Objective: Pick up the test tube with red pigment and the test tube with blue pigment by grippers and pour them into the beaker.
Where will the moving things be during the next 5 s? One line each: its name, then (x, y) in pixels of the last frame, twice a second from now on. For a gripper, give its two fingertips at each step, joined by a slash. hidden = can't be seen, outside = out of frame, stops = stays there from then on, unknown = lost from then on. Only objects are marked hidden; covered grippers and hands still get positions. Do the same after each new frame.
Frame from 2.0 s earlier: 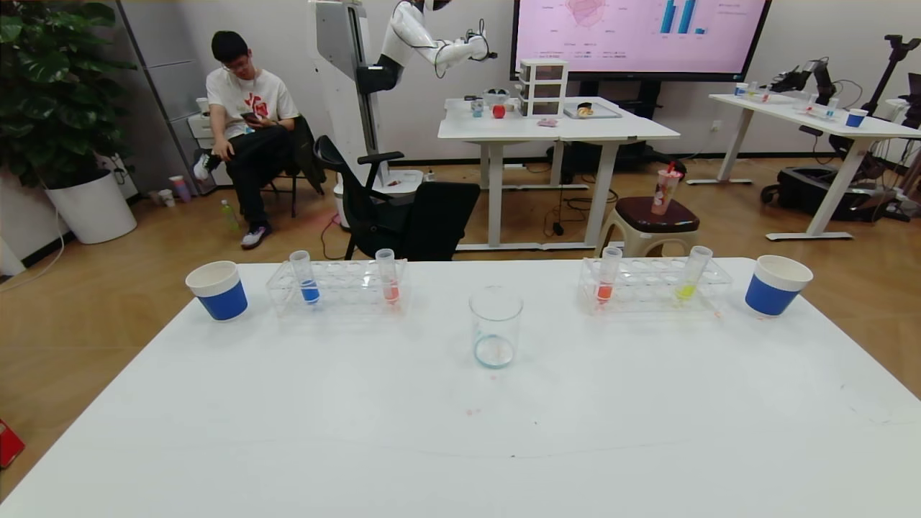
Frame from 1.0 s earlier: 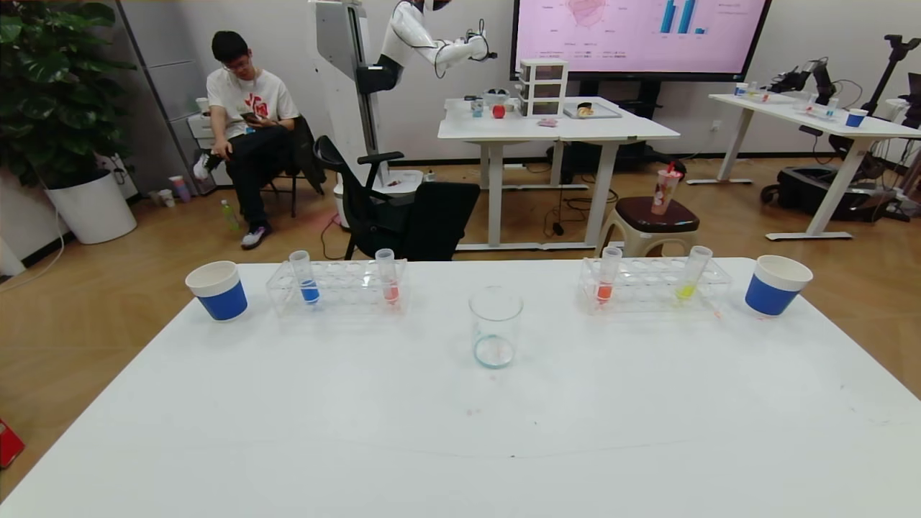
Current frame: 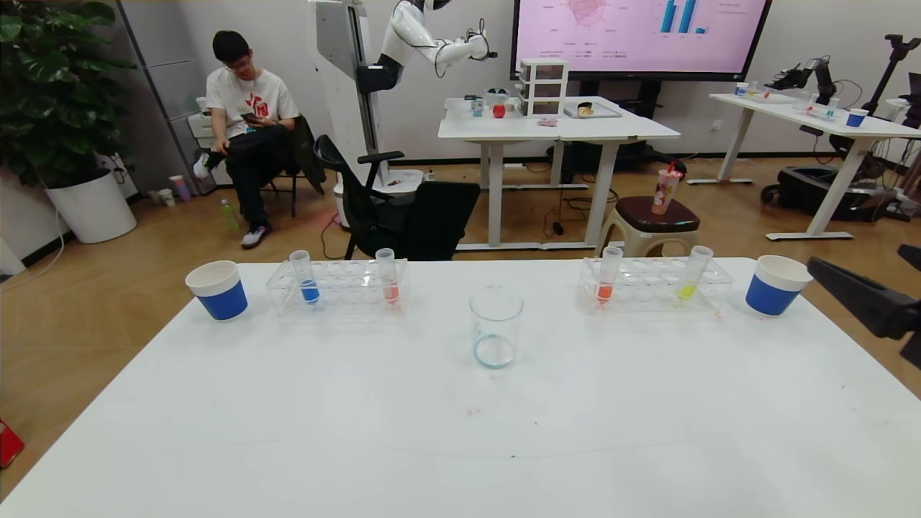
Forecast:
test tube with red pigment: (607, 276) (607, 276) (607, 276) (607, 276) (607, 276) (607, 276) (608, 274) (611, 259) (602, 228) (552, 229) (528, 232)
robot's right gripper: (818, 251)/(904, 244) (679, 236)/(750, 228) (623, 260)/(685, 253) (596, 267)/(652, 261) (587, 253)/(639, 249) (588, 253)/(630, 250) (598, 252)/(611, 251) (604, 234)/(618, 233) (607, 197)/(622, 196) (532, 210)/(546, 201) (505, 219)/(517, 204)

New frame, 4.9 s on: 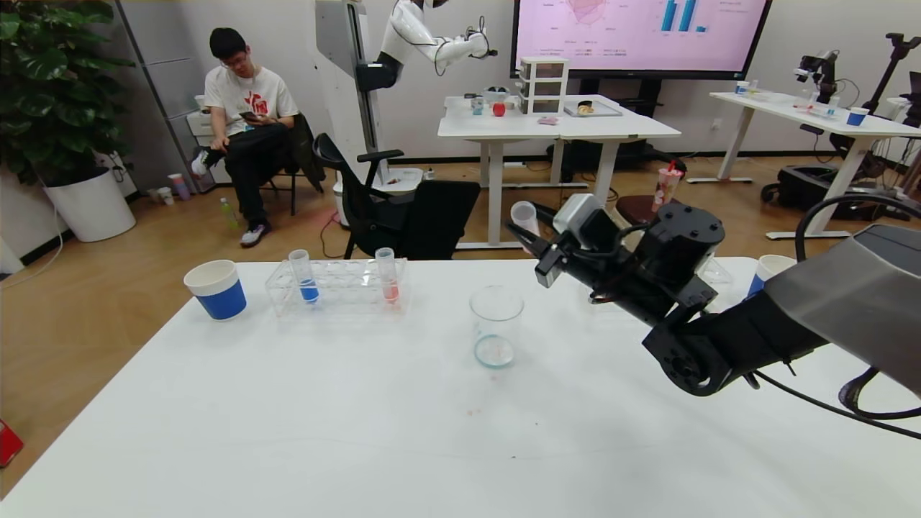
test tube with red pigment: (528, 232) (528, 234) (522, 238) (516, 249) (514, 254) (515, 249) (513, 246) (510, 246) (508, 247) (517, 224) (579, 185)
robot's right gripper: (509, 214)/(521, 200) (506, 238)/(515, 221) (502, 235)/(510, 218) (499, 254)/(505, 238) (496, 259)/(501, 244) (499, 253)/(502, 239) (499, 253)/(501, 240) (495, 252)/(497, 240) (492, 255)/(493, 244) (497, 235)/(500, 221) (558, 163)/(572, 147)

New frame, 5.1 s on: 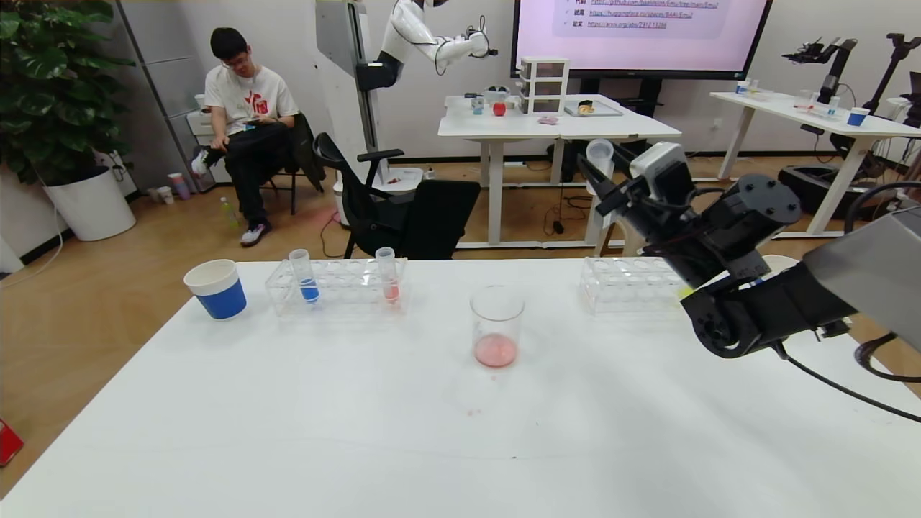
test tube with red pigment: (599, 174) (670, 194) (765, 189) (823, 195) (813, 226) (804, 257) (790, 272) (782, 280) stops
robot's right gripper: (586, 149)/(602, 138) (656, 178)/(673, 176) (764, 146)/(782, 146) (827, 169)/(846, 170) (822, 207)/(841, 208) (807, 231)/(824, 232) (797, 233)/(815, 234) (767, 230)/(830, 234) (711, 184)/(775, 183) (712, 130)/(788, 127) outside

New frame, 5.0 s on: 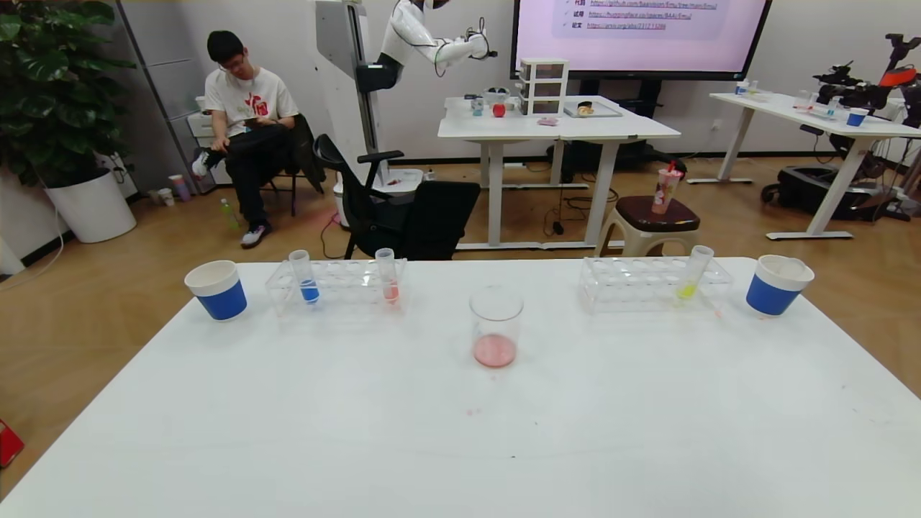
robot's left gripper: outside outside outside outside outside outside outside/(103, 330) (177, 268)/(258, 272) (251, 282)/(315, 284) (269, 274)/(327, 273) (277, 269)/(332, 266)

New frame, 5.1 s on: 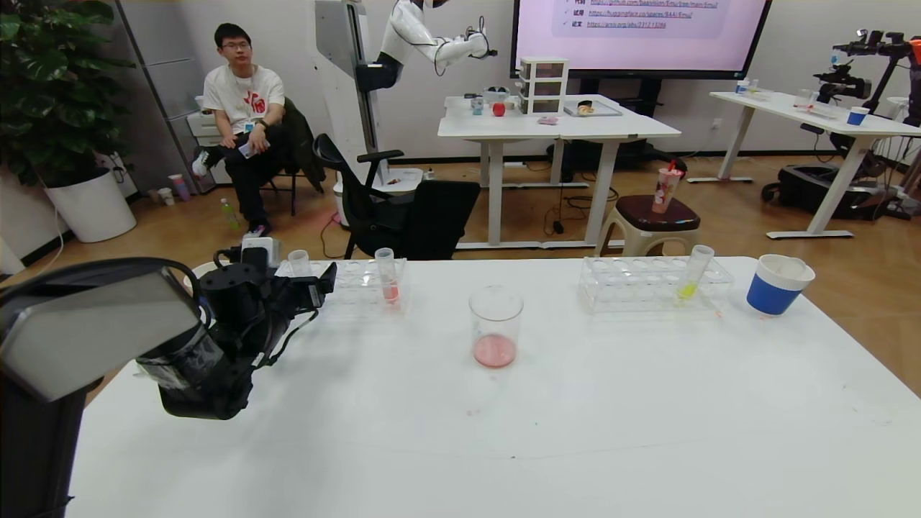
test tube with blue pigment: (305, 279) (305, 279) (305, 279) (305, 279) (304, 271) (300, 247) (333, 231) (387, 222) (440, 213) (471, 231) (478, 240)
robot's left gripper: (278, 269)/(332, 266) (277, 265)/(332, 262) (277, 265)/(332, 261) (295, 263)/(314, 262) (295, 254)/(310, 253) (289, 226)/(304, 225) (312, 203)/(328, 203) (399, 167)/(416, 172) (461, 180)/(476, 193) (493, 223)/(501, 241) (493, 232)/(497, 250)

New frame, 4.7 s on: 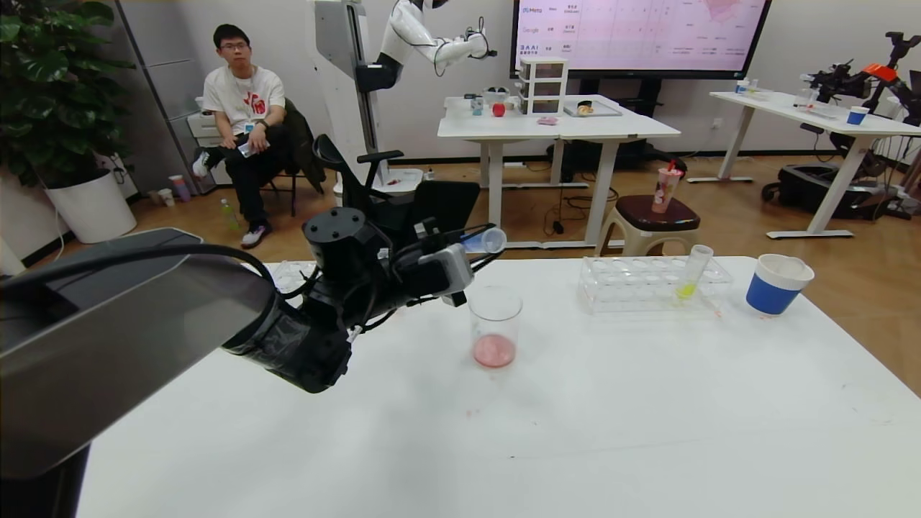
test tube with blue pigment: (478, 240) (478, 241) (485, 250) (483, 249) (482, 248) (482, 250) (481, 249) (469, 231) (435, 188) (378, 179) (294, 182)
robot's left gripper: (493, 229)/(500, 247) (496, 233)/(500, 251) (503, 248)/(505, 264) (501, 249)/(503, 264) (499, 247)/(500, 261) (500, 252)/(499, 265) (499, 253)/(499, 266) (493, 235)/(496, 250) (437, 151)/(454, 160) (385, 156)/(403, 156) (275, 160)/(293, 159)

